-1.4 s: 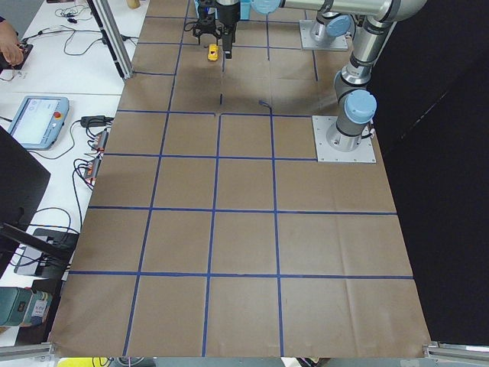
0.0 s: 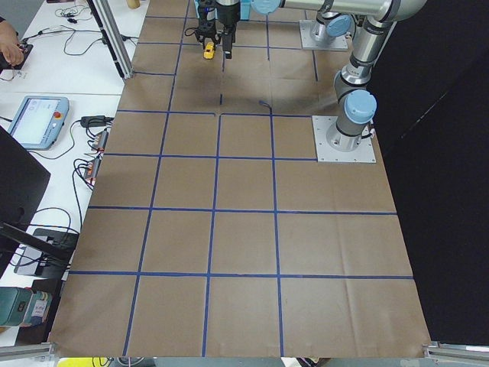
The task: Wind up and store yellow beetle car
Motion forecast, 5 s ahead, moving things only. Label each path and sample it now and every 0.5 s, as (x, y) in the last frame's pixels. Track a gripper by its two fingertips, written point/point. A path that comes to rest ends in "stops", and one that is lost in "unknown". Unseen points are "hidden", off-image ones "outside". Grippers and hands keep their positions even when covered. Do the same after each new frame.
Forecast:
yellow beetle toy car: (209, 50) (204, 31) (199, 17) hidden hidden hidden hidden hidden hidden hidden hidden
robot's right gripper: (218, 50)/(208, 49) (211, 39)/(203, 37) (212, 9)/(205, 5) outside outside outside outside (236, 6)/(235, 2) (235, 8)/(234, 3) (232, 3)/outside outside

